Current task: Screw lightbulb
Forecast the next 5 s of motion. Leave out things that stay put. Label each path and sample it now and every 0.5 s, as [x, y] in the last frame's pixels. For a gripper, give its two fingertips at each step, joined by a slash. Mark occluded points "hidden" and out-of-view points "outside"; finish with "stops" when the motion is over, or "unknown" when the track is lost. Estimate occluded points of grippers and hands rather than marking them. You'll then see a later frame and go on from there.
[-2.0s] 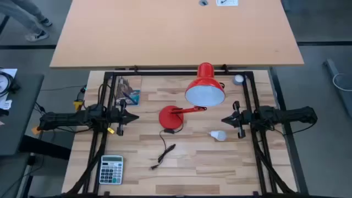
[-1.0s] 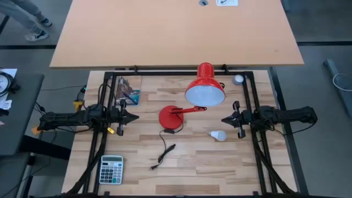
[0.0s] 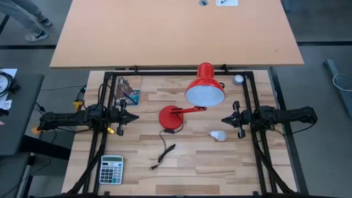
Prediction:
left gripper: [139, 117]/[139, 118] [139, 117]/[139, 118] [138, 114]/[138, 115] [131, 100]/[131, 101] [138, 96]/[138, 97] [155, 108]/[155, 109] [162, 110]/[162, 111] [169, 111]/[169, 112] [176, 110]/[177, 114] [184, 106]/[187, 116] [188, 105]/[190, 115]
right gripper: [221, 120]/[221, 121] [221, 120]/[221, 121] [221, 120]/[221, 121] [221, 120]/[221, 121] [221, 120]/[221, 121] [221, 121]/[221, 122] [219, 123]/[219, 124] [218, 125]/[218, 126] [217, 127]/[217, 128] stops

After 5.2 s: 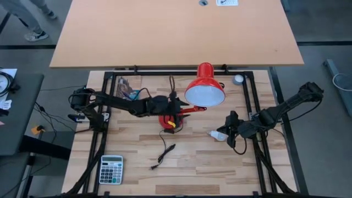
red desk lamp: [194, 100] [193, 102] [192, 103] [195, 104] [197, 104] [198, 104] [195, 104] [185, 102] [185, 103] stops
left gripper: [190, 105]/[190, 115] [190, 109]/[190, 115] [191, 109]/[191, 115] [191, 110]/[191, 115] [190, 110]/[190, 114] [189, 111]/[189, 115] [186, 111]/[185, 115] [180, 110]/[179, 115] [180, 111]/[179, 115] [180, 112]/[179, 116] [180, 112]/[180, 119]
right gripper: [216, 129]/[216, 130] [216, 129]/[216, 130] [215, 129]/[215, 130] [214, 128]/[214, 129] [214, 126]/[214, 128] [213, 125]/[213, 126] [211, 121]/[211, 123] [203, 109]/[202, 114] [198, 104]/[197, 111] [193, 98]/[193, 108] [194, 98]/[193, 106]

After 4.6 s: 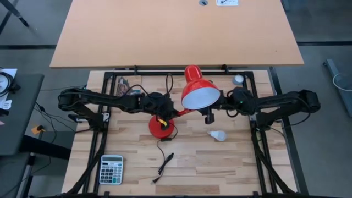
red desk lamp: [185, 105] [185, 106] [185, 107] [185, 106] [185, 106] [183, 107] [177, 109] [176, 107] [176, 104] [177, 102] [178, 108]
left gripper: [180, 112]/[179, 116] [180, 113]/[180, 120] [180, 113]/[181, 123] [181, 113]/[183, 121] [182, 113]/[184, 120] [180, 115]/[181, 119] [175, 116]/[176, 121] [172, 115]/[173, 120] [169, 114]/[170, 118] [166, 112]/[167, 117] [164, 113]/[166, 118]
right gripper: [193, 97]/[192, 107] [194, 98]/[194, 106] [195, 99]/[195, 105] [195, 99]/[195, 104] [195, 98]/[195, 105] [198, 99]/[198, 110] [205, 106]/[205, 116] [206, 112]/[206, 121] [206, 117]/[205, 126] [205, 122]/[205, 131] [206, 122]/[206, 131]

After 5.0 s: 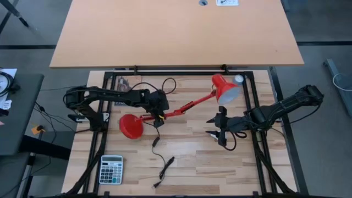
red desk lamp: [178, 108] [176, 107] [174, 107] [173, 108] [173, 108] [173, 107] [174, 105] [173, 99] stops
left gripper: [164, 113]/[166, 118] [164, 113]/[165, 118] [162, 112]/[164, 116] [162, 112]/[163, 116] [162, 112]/[163, 117] [162, 111]/[163, 115] [162, 108]/[163, 113] [162, 106]/[163, 111] [165, 103]/[165, 111] [173, 100]/[174, 109] [181, 97]/[183, 107]
right gripper: [206, 122]/[206, 131] [211, 127]/[211, 136] [212, 127]/[212, 137] [212, 127]/[212, 137] [212, 125]/[211, 135] [217, 113]/[214, 122] [217, 113]/[214, 122] [217, 119]/[215, 129] [219, 126]/[216, 136] [220, 128]/[217, 139] [220, 128]/[217, 139]

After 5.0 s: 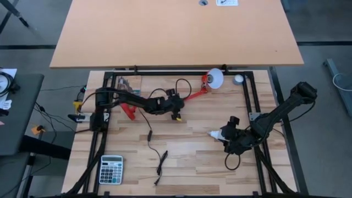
white lightbulb: [218, 135] [218, 135] [218, 135] [218, 135] [218, 135] [218, 135] [218, 135] [214, 136] [209, 136] [204, 136] [202, 137]
left gripper: [181, 97]/[183, 107] [181, 99]/[182, 105] [178, 103]/[177, 109] [175, 105]/[174, 115] [175, 108]/[174, 119] [179, 112]/[178, 123] [184, 116]/[183, 127] [186, 120]/[185, 131] [188, 123]/[187, 134] [190, 127]/[189, 137] [192, 129]/[191, 140]
right gripper: [220, 128]/[217, 139] [220, 128]/[217, 139] [220, 127]/[217, 138] [222, 130]/[219, 141] [223, 131]/[220, 143] [222, 131]/[219, 143] [221, 130]/[218, 142] [217, 130]/[214, 142] [212, 131]/[210, 142] [207, 131]/[205, 142] [206, 131]/[204, 143]

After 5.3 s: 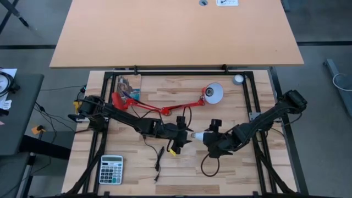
white lightbulb: [202, 137] [200, 136] [199, 135] [199, 136] [199, 136] [199, 136] [200, 137] [201, 140] [201, 145] stops
left gripper: [194, 131]/[192, 141] [194, 129]/[193, 140] [194, 129]/[193, 139] [194, 130]/[193, 138] [194, 131]/[193, 138] [194, 131]/[193, 138] [195, 131]/[194, 139] [198, 135]/[196, 142] stops
right gripper: [206, 131]/[204, 143] [203, 130]/[202, 142] [203, 129]/[201, 142] [202, 130]/[200, 142] [201, 130]/[200, 142] [201, 129]/[199, 144] [211, 128]/[208, 144] [215, 131]/[211, 147] [206, 136]/[208, 151] [201, 138]/[205, 153] [200, 137]/[202, 151]

